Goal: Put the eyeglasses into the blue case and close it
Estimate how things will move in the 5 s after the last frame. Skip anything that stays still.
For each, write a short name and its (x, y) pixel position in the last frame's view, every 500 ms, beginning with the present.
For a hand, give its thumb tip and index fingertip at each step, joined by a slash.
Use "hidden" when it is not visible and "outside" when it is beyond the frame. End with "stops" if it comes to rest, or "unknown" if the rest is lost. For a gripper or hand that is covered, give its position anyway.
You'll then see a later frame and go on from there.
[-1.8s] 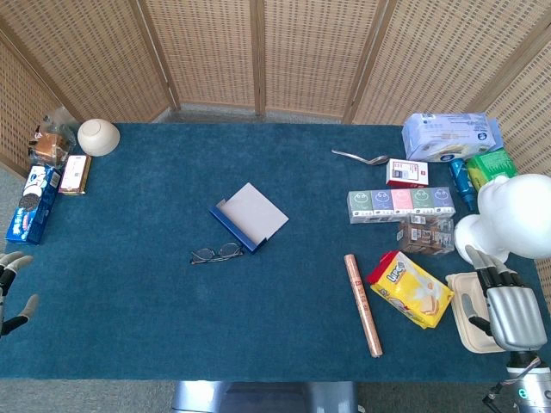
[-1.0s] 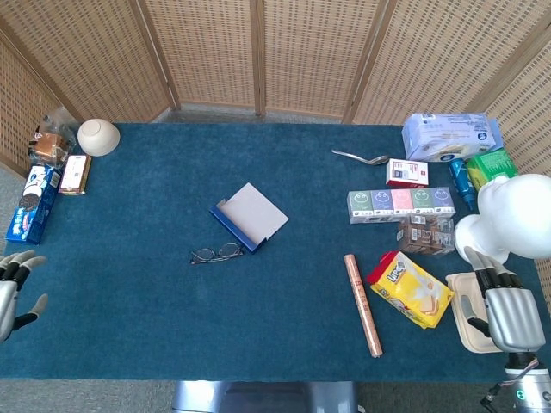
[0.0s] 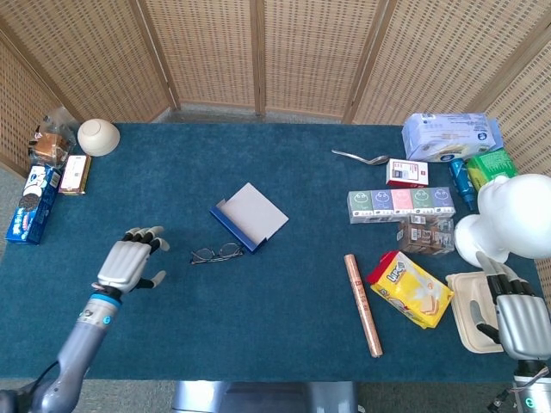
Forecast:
left robot hand: (164, 273)/(168, 248) (197, 267)/(200, 242) (214, 268)/(214, 244) (218, 263)/(217, 244) (218, 260)/(218, 246) (215, 258)/(217, 248) (214, 260)/(216, 251) (215, 262)/(217, 252) stops
right robot hand: (473, 302)/(478, 253) (477, 304)/(483, 255) (480, 305)/(488, 256) (492, 311)/(503, 261) (494, 310)/(505, 261) (496, 310)/(507, 261) (496, 311)/(509, 262) (497, 312)/(510, 262) (498, 312)/(511, 263) (500, 312)/(513, 263) (503, 313)/(516, 264)

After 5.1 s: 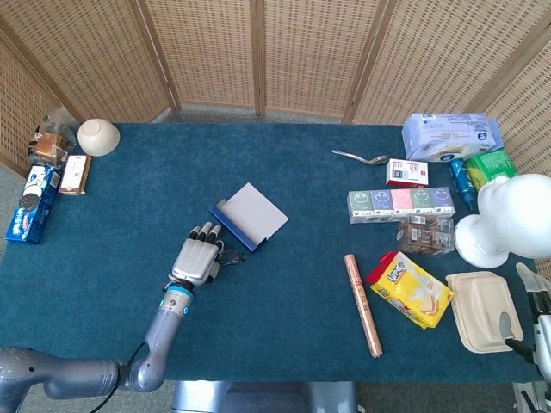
thin-framed eyeglasses: (218, 257) (214, 262) (203, 266) (197, 262) (208, 243) (234, 221) (255, 213) (256, 219) (253, 223) (247, 221) (248, 220)
left robot hand: (217, 264)/(220, 251) (211, 263)/(216, 254) (202, 266)/(207, 257) (196, 262)/(202, 253) (206, 242)/(211, 233) (231, 221)/(237, 212) (252, 212)/(260, 203) (254, 218)/(262, 210) (251, 222)/(259, 214) (243, 222)/(251, 213) (241, 227)/(247, 209)
right robot hand: (504, 313)/(518, 264) (508, 315)/(526, 266) (507, 316)/(525, 267) (506, 316)/(524, 267) (509, 319)/(526, 270) (517, 324)/(537, 275) (525, 329)/(548, 280) (529, 330)/(549, 282) (528, 329)/(549, 281) (522, 327)/(544, 278) (520, 325)/(541, 276)

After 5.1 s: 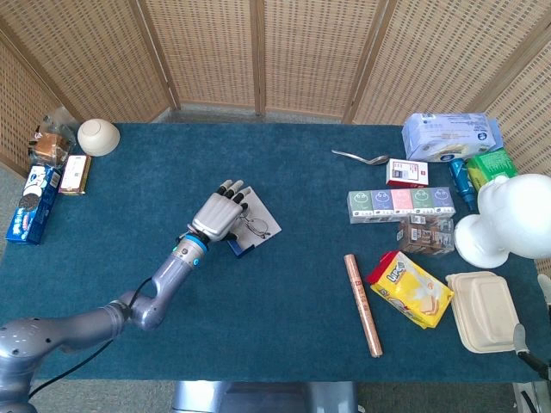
thin-framed eyeglasses: (249, 220) (250, 220) (247, 222) (232, 228) (212, 241) (200, 245) (200, 245) (200, 245) (205, 245) (216, 246) (231, 250)
blue glasses case with grey lining: (244, 220) (244, 220) (244, 220) (241, 223) (228, 235) (216, 243) (214, 244) (214, 244) (220, 245) (230, 253) (236, 264)
left robot hand: (240, 228)/(246, 208) (240, 229)/(240, 211) (260, 229)/(257, 213) (245, 233)/(241, 221) (226, 243)/(221, 233) (196, 243)/(191, 235) (170, 234)/(160, 236) (176, 232)/(169, 225) (203, 227)/(197, 215) (232, 228)/(226, 214) (254, 240)/(251, 225)
right robot hand: (519, 325)/(540, 276) (517, 325)/(539, 276) (526, 330)/(549, 281) (522, 328)/(544, 279) (515, 327)/(536, 278) (505, 324)/(525, 275) (497, 320)/(515, 270) (499, 322)/(518, 272) (512, 328)/(535, 279) (521, 334)/(547, 285) (528, 338)/(549, 290)

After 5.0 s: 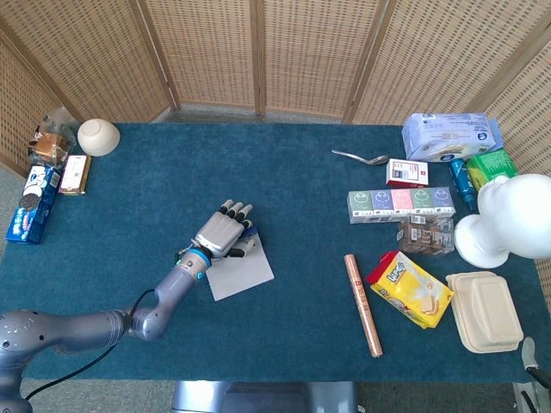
thin-framed eyeglasses: (231, 250) (234, 260) (234, 260) (234, 260) (229, 260) (216, 262) (215, 262) (215, 262) (216, 264) (218, 271) (224, 281)
blue glasses case with grey lining: (236, 264) (234, 274) (234, 274) (234, 274) (229, 274) (216, 276) (215, 277) (214, 277) (215, 278) (218, 286) (221, 296)
left robot hand: (254, 240)/(251, 225) (263, 259)/(263, 242) (268, 264)/(271, 246) (282, 273)/(283, 257) (268, 270)/(266, 255) (251, 268)/(250, 252) (238, 254)/(243, 231) (230, 255)/(236, 231) (236, 268)/(244, 246) (240, 279)/(248, 257) (246, 290)/(254, 270)
right robot hand: (528, 338)/(549, 290) (527, 338)/(549, 290) (526, 337)/(549, 289) (534, 342)/(549, 295) (532, 342)/(549, 294) (524, 338)/(549, 289) (516, 335)/(541, 285) (509, 331)/(532, 282) (514, 334)/(539, 284) (517, 336)/(542, 287) (519, 339)/(545, 290)

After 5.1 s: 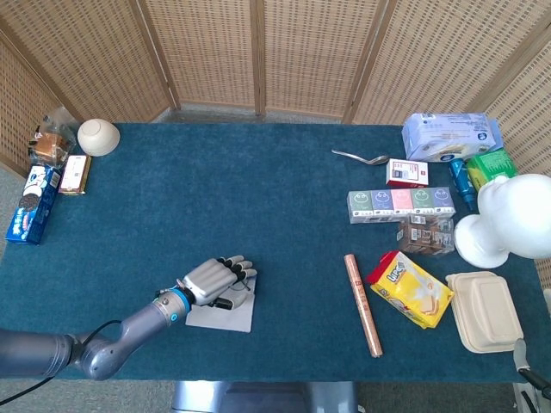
thin-framed eyeglasses: (226, 283) (221, 293) (221, 294) (220, 296) (214, 304) (206, 312) (202, 319) (192, 327) (182, 331) (177, 334) (177, 335)
blue glasses case with grey lining: (222, 299) (220, 309) (220, 311) (219, 312) (211, 320) (203, 328) (198, 335) (189, 343) (180, 349) (177, 354) (177, 354)
left robot hand: (247, 293)/(256, 273) (238, 306)/(251, 283) (240, 302)/(251, 279) (259, 312)/(271, 290) (248, 322)/(261, 299) (236, 330)/(250, 307) (229, 336)/(242, 314) (218, 342)/(232, 319) (206, 346)/(220, 322) (200, 343)/(214, 319) (210, 348)/(224, 325)
right robot hand: (520, 340)/(546, 291) (512, 336)/(537, 287) (511, 339)/(536, 289) (519, 343)/(545, 293) (515, 342)/(541, 292) (511, 341)/(536, 291) (508, 340)/(532, 290) (500, 337)/(522, 287) (495, 336)/(516, 286) (494, 335)/(513, 284) (499, 338)/(520, 287)

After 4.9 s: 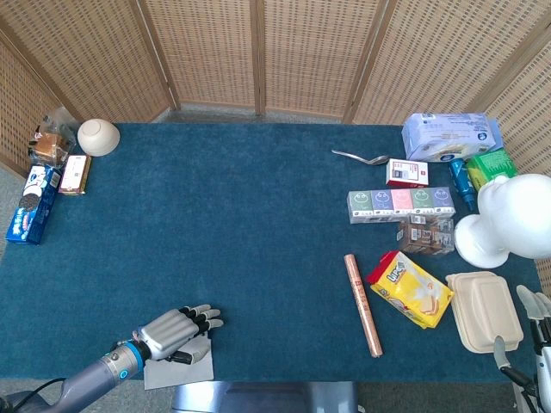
left robot hand: (208, 347)/(223, 324) (215, 354)/(230, 330) (214, 360)/(228, 335) (211, 343)/(226, 314) (176, 345)/(191, 305) (130, 365)/(145, 322) (118, 390)/(139, 347) (115, 401)/(138, 358) (115, 403)/(139, 359) (117, 404)/(142, 360) (124, 407)/(148, 363)
right robot hand: (498, 337)/(519, 286) (502, 340)/(523, 289) (503, 341)/(525, 290) (497, 338)/(518, 287) (458, 317)/(468, 267) (429, 306)/(432, 255) (420, 307)/(419, 256) (414, 309)/(412, 258) (419, 314)/(417, 262) (425, 321)/(422, 268) (433, 327)/(431, 273)

